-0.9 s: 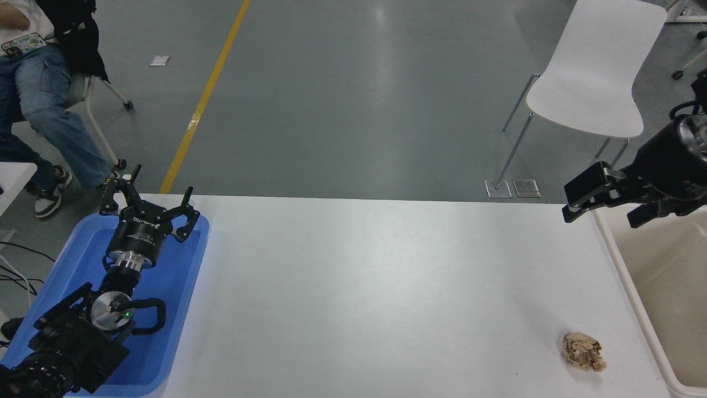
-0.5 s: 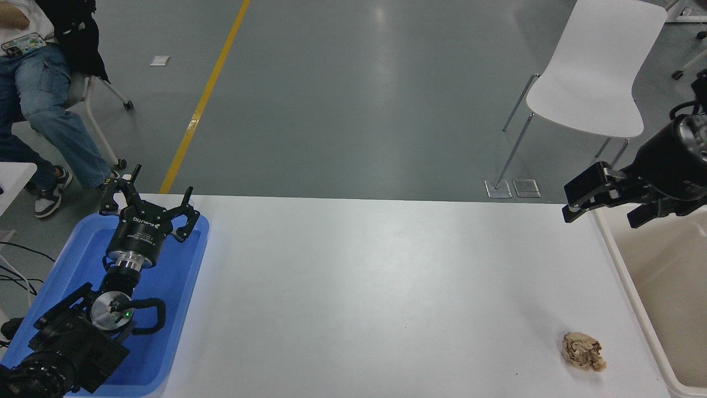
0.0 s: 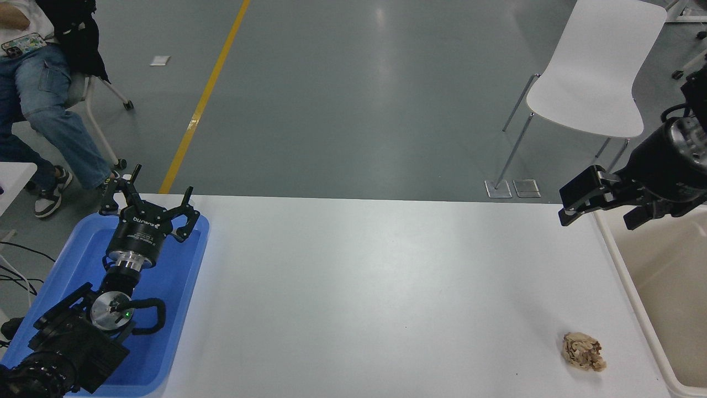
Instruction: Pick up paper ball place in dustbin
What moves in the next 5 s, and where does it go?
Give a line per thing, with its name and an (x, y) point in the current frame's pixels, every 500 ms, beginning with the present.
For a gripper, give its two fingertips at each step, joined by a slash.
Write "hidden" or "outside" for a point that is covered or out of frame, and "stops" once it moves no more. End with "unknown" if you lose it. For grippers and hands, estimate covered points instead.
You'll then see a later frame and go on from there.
crumpled brown paper ball: (583, 352) (583, 352) (583, 352) (583, 352) (583, 352) (583, 352) (583, 352) (583, 352) (587, 353) (595, 343) (614, 287)
robot's right gripper: (566, 219)/(627, 223) (562, 220)/(623, 223) (562, 214)/(622, 220) (568, 223)/(626, 230) (566, 257)/(617, 255) (577, 304)/(625, 301) (578, 326)/(626, 323) (570, 331)/(618, 331) (576, 348)/(601, 348) (589, 352)/(589, 352) (614, 292)/(614, 292)

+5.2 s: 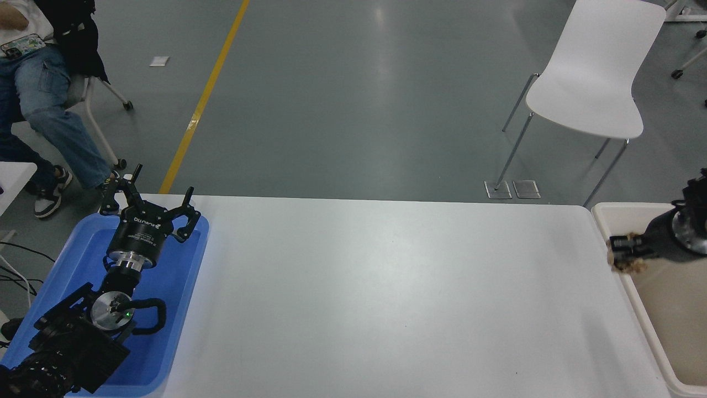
crumpled brown paper ball: (626, 253) (652, 190) (659, 177) (706, 184) hidden hidden hidden hidden hidden hidden hidden
robot's right gripper: (627, 257)/(627, 257) (651, 191)/(651, 191) (660, 175)/(660, 175) outside outside outside (696, 278)/outside (690, 286)/outside (684, 220)/outside (623, 152)/(608, 193) (623, 121)/(578, 151)

